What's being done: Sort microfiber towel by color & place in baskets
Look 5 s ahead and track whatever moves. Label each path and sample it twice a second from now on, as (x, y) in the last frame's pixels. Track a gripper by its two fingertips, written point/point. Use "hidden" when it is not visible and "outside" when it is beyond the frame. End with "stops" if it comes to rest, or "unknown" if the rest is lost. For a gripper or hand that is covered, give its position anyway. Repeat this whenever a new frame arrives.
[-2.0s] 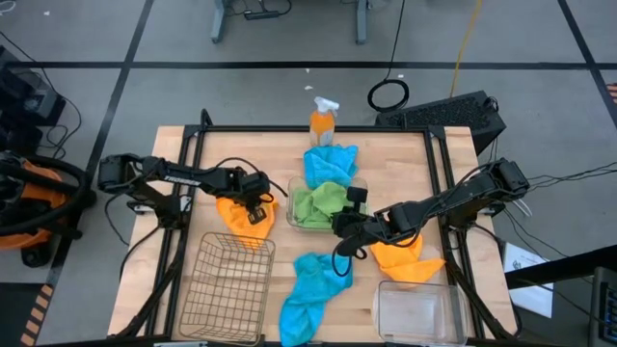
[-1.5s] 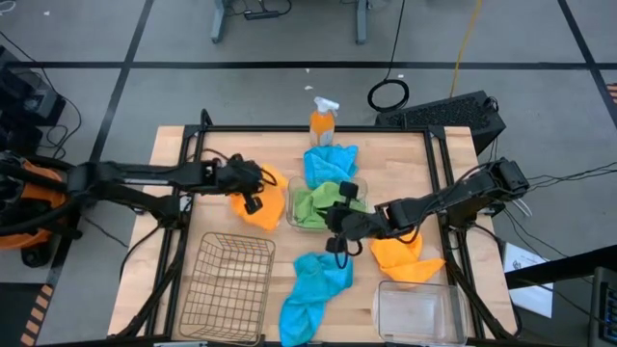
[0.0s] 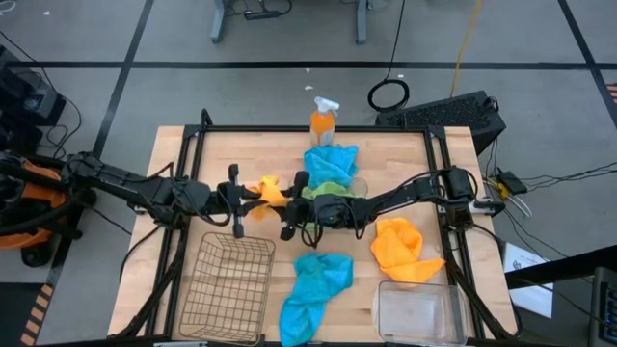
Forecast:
orange microfiber towel: (268, 196) (275, 199) (305, 196) (288, 207) (292, 209) (292, 203) (295, 202) (300, 206) (301, 209) (302, 212) (302, 216)
robot's left gripper: (270, 198)/(271, 200) (267, 199)/(268, 212) (264, 200)/(264, 219) (288, 225)/(286, 248) (293, 199)/(297, 226) (294, 191)/(298, 217) (298, 205)/(298, 209) (299, 208)/(299, 209) (297, 206)/(297, 207) (298, 211)/(299, 212) (299, 213)/(299, 214)
robot's right gripper: (265, 201)/(267, 192) (279, 200)/(279, 200) (311, 200)/(312, 199) (294, 211)/(294, 211) (293, 213)/(293, 213) (294, 211)/(294, 211) (296, 215)/(296, 212) (324, 214)/(326, 198) (319, 228)/(322, 207) (303, 222)/(306, 199) (300, 211)/(301, 201)

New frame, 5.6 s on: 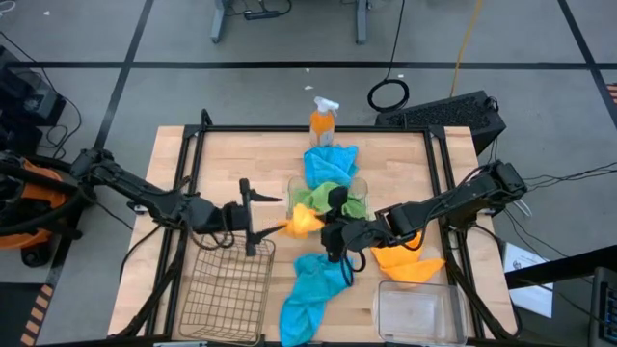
orange microfiber towel: (302, 222) (301, 223) (300, 224) (300, 222) (291, 224) (280, 235) (287, 245) (295, 254) (305, 261) (317, 262) (321, 265)
robot's left gripper: (284, 200)/(286, 226) (300, 209)/(301, 242) (305, 213)/(304, 233) (305, 222)/(304, 225) (289, 220)/(289, 223) (270, 228)/(269, 231) (266, 241)/(265, 244) (280, 251)/(279, 255) (300, 253)/(299, 257) (314, 248)/(314, 251) (323, 254)/(323, 257)
robot's right gripper: (309, 219)/(309, 218) (308, 222)/(308, 222) (308, 220)/(308, 220) (310, 223)/(310, 215) (328, 229)/(330, 212) (335, 232)/(337, 218) (328, 247)/(329, 233) (323, 251)/(324, 236) (345, 260)/(346, 243) (346, 259)/(349, 238) (351, 274)/(351, 247)

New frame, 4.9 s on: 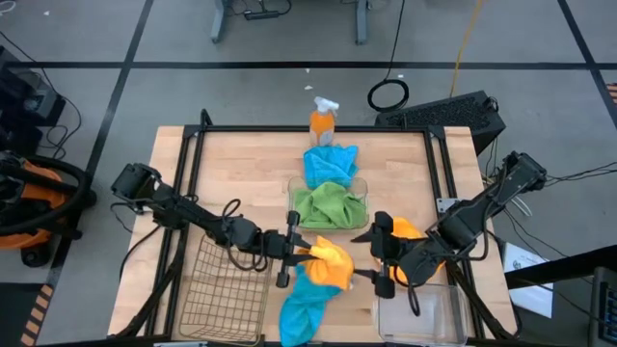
orange microfiber towel: (327, 263) (296, 271) (251, 272) (243, 268) stops
robot's left gripper: (324, 253)/(323, 257) (296, 262)/(295, 265) (252, 258)/(252, 261) (243, 255)/(244, 258) (245, 254)/(246, 260) (243, 257)/(244, 269) (240, 252)/(240, 265) (252, 224)/(253, 240) (271, 213)/(272, 228) (276, 213)/(277, 229) (281, 218)/(281, 234)
robot's right gripper: (349, 270)/(350, 243) (355, 277)/(355, 250) (354, 273)/(355, 246) (355, 272)/(355, 245) (353, 274)/(354, 246) (353, 274)/(354, 247) (362, 268)/(365, 243) (381, 245)/(388, 224) (396, 234)/(402, 217) (390, 244)/(397, 229) (389, 245)/(398, 232)

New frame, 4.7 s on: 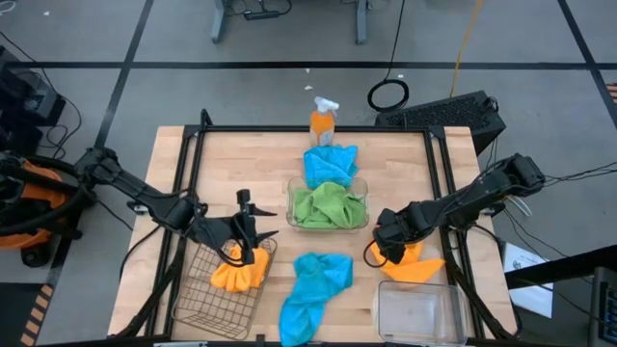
orange microfiber towel: (403, 253) (403, 254) (403, 253) (389, 245) (356, 231) (332, 222) (321, 210) (315, 209) (316, 218) stops
robot's left gripper: (278, 215)/(279, 231) (281, 219)/(282, 234) (282, 219)/(283, 234) (285, 218)/(287, 234) (304, 228)/(305, 245) (308, 229)/(310, 246) (312, 227)/(313, 244) (312, 209)/(315, 225) (310, 213)/(312, 229) (297, 216)/(300, 232) (294, 229)/(296, 246)
robot's right gripper: (394, 244)/(402, 231) (392, 245)/(400, 231) (397, 238)/(398, 236) (387, 236)/(387, 236) (358, 230)/(358, 230) (340, 213)/(340, 212) (324, 202)/(324, 201) (314, 210)/(314, 209) (314, 216)/(314, 216) (317, 204)/(318, 203) (315, 208)/(316, 207)

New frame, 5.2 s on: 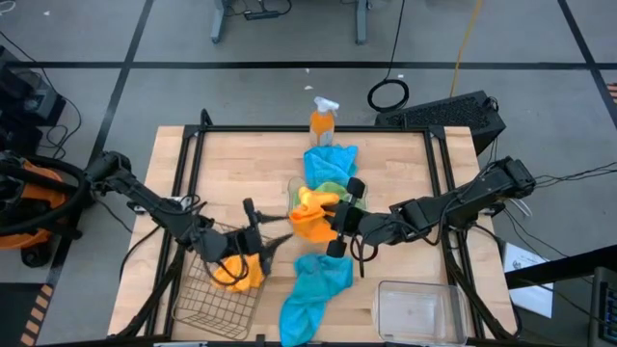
orange microfiber towel: (314, 214) (311, 222) (303, 227) (296, 229) (295, 221) (295, 217) (296, 219) (295, 224) (295, 228) (293, 221) (291, 230)
robot's left gripper: (291, 217)/(295, 233) (303, 212)/(305, 228) (303, 223)/(303, 224) (296, 226)/(296, 226) (296, 212)/(296, 213) (295, 202)/(296, 203) (297, 217)/(297, 217) (297, 218)/(297, 219) (298, 216)/(298, 217) (298, 214)/(298, 215) (292, 244)/(292, 244)
robot's right gripper: (315, 208)/(315, 208) (311, 218)/(311, 218) (306, 231)/(308, 219) (319, 248)/(320, 228) (307, 264)/(303, 246) (318, 236)/(321, 220) (303, 245)/(306, 220) (321, 233)/(330, 208) (301, 254)/(301, 228) (288, 242)/(289, 227) (297, 220)/(298, 219)

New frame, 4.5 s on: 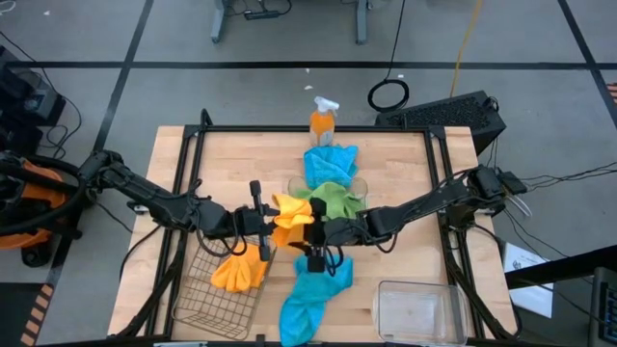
orange microfiber towel: (293, 221) (291, 230) (296, 226) (304, 223) (307, 231) (308, 237) (309, 235) (306, 228) (304, 228) (303, 234) (304, 235)
robot's left gripper: (298, 214)/(298, 215) (292, 244)/(292, 244) (290, 245)/(287, 259) (274, 267)/(264, 285) (285, 234)/(286, 259) (301, 196)/(310, 225) (313, 224)/(313, 234) (306, 223)/(306, 225) (303, 220)/(303, 222) (302, 230)/(302, 232) (308, 228)/(308, 230)
robot's right gripper: (288, 242)/(289, 227) (297, 220)/(298, 219) (305, 208)/(305, 208) (307, 201)/(307, 201) (307, 213)/(307, 213) (301, 218)/(301, 218) (302, 221)/(302, 219) (325, 240)/(326, 219) (319, 245)/(323, 221) (315, 256)/(313, 244) (310, 241)/(310, 232)

